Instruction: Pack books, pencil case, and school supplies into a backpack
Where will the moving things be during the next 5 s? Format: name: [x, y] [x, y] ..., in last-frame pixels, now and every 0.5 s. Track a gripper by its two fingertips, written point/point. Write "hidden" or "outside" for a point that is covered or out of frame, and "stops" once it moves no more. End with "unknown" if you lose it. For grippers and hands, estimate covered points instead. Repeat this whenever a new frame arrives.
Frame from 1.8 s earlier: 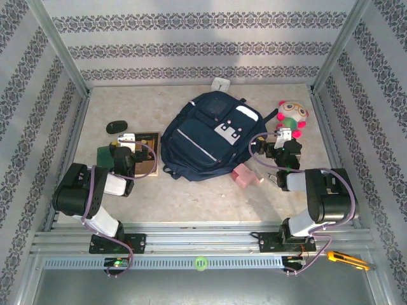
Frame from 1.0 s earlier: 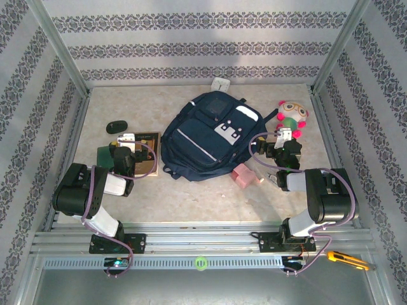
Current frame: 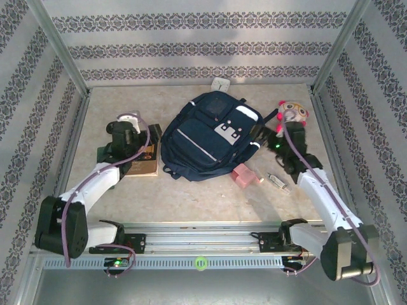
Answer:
navy blue backpack: [212, 136] [212, 136] [212, 137] [213, 144] [210, 151] [204, 151] [203, 151] [203, 151] [203, 150] [203, 149] [195, 147]
pink pencil sharpener: [245, 176] hidden hidden hidden hidden [272, 154] hidden [272, 154] stops
left gripper: [121, 135]/[155, 135] [159, 132]/[172, 132] [163, 137]/[169, 138] [167, 152]/[170, 154] [170, 168]/[173, 172] [174, 173]/[177, 177] [172, 153]/[183, 160] [208, 172]/[214, 177] [215, 158]/[219, 176] [214, 158]/[215, 170] [198, 149]/[199, 152]
right gripper: [254, 135]/[285, 131] [209, 168]/[224, 159] [216, 167]/[231, 157] [235, 161]/[245, 151] [240, 152]/[247, 144] [231, 140]/[238, 133] [242, 151]/[251, 142] [243, 156]/[253, 150] [243, 158]/[253, 151] [243, 158]/[253, 151] [244, 161]/[257, 152]

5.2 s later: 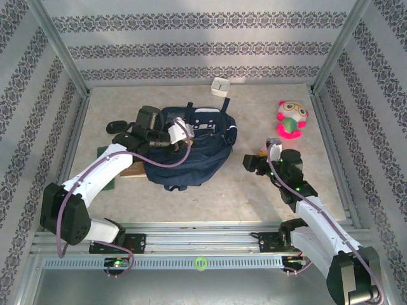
navy blue backpack: [189, 146] [185, 147] [183, 147] [183, 147] [183, 147] [183, 147] [184, 147] [189, 145] [195, 145] [202, 145] [208, 144]
left gripper: [189, 140]/[190, 143] [186, 136]/[186, 139] [185, 135]/[185, 138] [185, 135]/[185, 138] [185, 135]/[185, 138] [185, 135]/[185, 138] [185, 135]/[185, 138] [190, 140]/[190, 143] [206, 147]/[208, 150] [208, 151]/[210, 154] [201, 152]/[202, 155]
right gripper: [245, 163]/[259, 153] [232, 164]/[243, 155] [225, 162]/[231, 155] [223, 158]/[224, 153] [224, 157]/[226, 152] [222, 158]/[225, 152] [222, 158]/[223, 154] [219, 162]/[221, 158] [223, 172]/[225, 169] [227, 177]/[228, 174] [228, 178]/[229, 175]

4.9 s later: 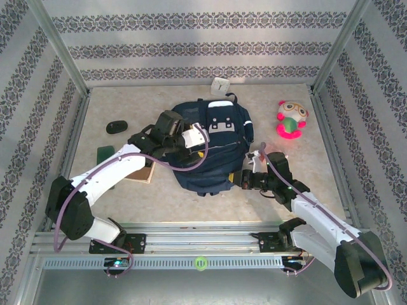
navy blue backpack: [208, 145] [207, 143] [207, 140] [207, 139] [208, 140] [208, 142] [209, 143] [216, 141] [218, 137] stops
left gripper: [201, 152]/[202, 156] [201, 149]/[202, 152] [201, 145]/[203, 148] [201, 143]/[203, 145] [202, 144]/[203, 146] [202, 144]/[203, 147] [203, 145]/[204, 147] [198, 137]/[199, 139] [195, 151]/[200, 159] [202, 160]/[208, 169] [206, 161]/[210, 168]
right gripper: [229, 179]/[230, 175] [226, 175]/[227, 172] [223, 172]/[224, 169] [222, 169]/[222, 165] [230, 167]/[226, 158] [238, 165]/[230, 151] [239, 160]/[231, 146] [227, 155]/[224, 149] [216, 151]/[216, 148] [211, 150]/[213, 147] [209, 149]/[211, 145]

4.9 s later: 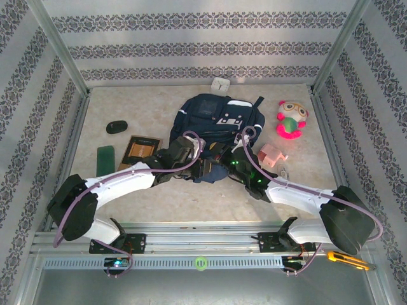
navy blue backpack: [217, 136] [216, 135] [214, 137] [212, 139] [212, 141] [213, 142] [213, 144] [214, 146] [214, 149] [214, 151] [215, 155]
left gripper: [205, 161]/[211, 168] [206, 161]/[207, 166] [203, 165]/[204, 170] [202, 168]/[203, 171] [194, 165]/[194, 169] [185, 163]/[185, 166] [178, 162]/[178, 165] [180, 165]/[180, 168] [182, 168]/[182, 171] [182, 170]/[182, 173] [173, 160]/[173, 163]
right gripper: [209, 149]/[211, 146] [209, 148]/[211, 145] [205, 153]/[207, 150] [205, 157]/[206, 154] [211, 154]/[212, 151] [217, 151]/[218, 148] [220, 151]/[221, 147] [208, 164]/[209, 157] [196, 177]/[196, 166] [188, 178]/[186, 173] [199, 181]/[199, 177]

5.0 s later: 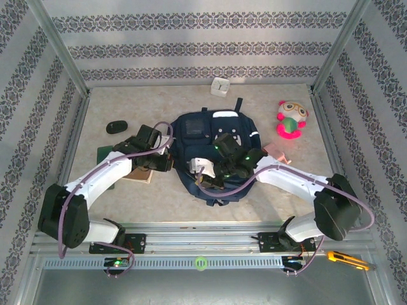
navy blue backpack: [215, 155] [216, 155] [214, 154] [212, 154] [212, 154] [213, 146] [214, 138] stops
left gripper: [173, 160]/[173, 163] [169, 152]/[169, 156] [148, 146]/[159, 149] [149, 163]/[163, 173] [148, 168]/[162, 177] [135, 163]/[150, 164] [122, 159]/[138, 152] [117, 161]/[134, 152] [115, 162]/[132, 152] [116, 166]/[133, 157] [119, 168]/[136, 160]
right gripper: [199, 181]/[199, 177] [203, 183]/[203, 178] [196, 179]/[197, 173] [196, 176]/[200, 162] [203, 191]/[202, 179] [179, 182]/[181, 170] [154, 173]/[160, 161] [144, 169]/[151, 158] [147, 170]/[152, 159] [150, 171]/[155, 161] [152, 170]/[155, 161]

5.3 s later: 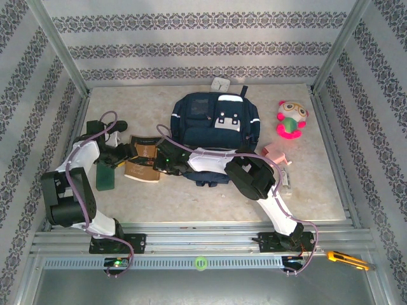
orange and black book: [144, 159] [144, 159] [145, 158] [146, 158] [145, 158] [145, 157] [141, 148] [135, 135] [164, 110] [176, 105] [184, 106]
left gripper: [120, 165]/[137, 158] [121, 166]/[137, 157] [122, 165]/[137, 156] [124, 165]/[138, 156] [125, 164]/[136, 158] [130, 165]/[137, 161] [131, 161]/[137, 158] [129, 153]/[134, 151] [152, 129]/[156, 132] [162, 124]/[166, 128] [169, 124]/[173, 128]
right gripper: [155, 169]/[157, 160] [155, 169]/[157, 160] [155, 169]/[157, 160] [155, 169]/[157, 160] [155, 169]/[158, 160] [155, 169]/[158, 160] [157, 161]/[162, 151] [159, 147]/[169, 136] [187, 136]/[199, 125] [195, 130]/[204, 121] [197, 125]/[204, 118]

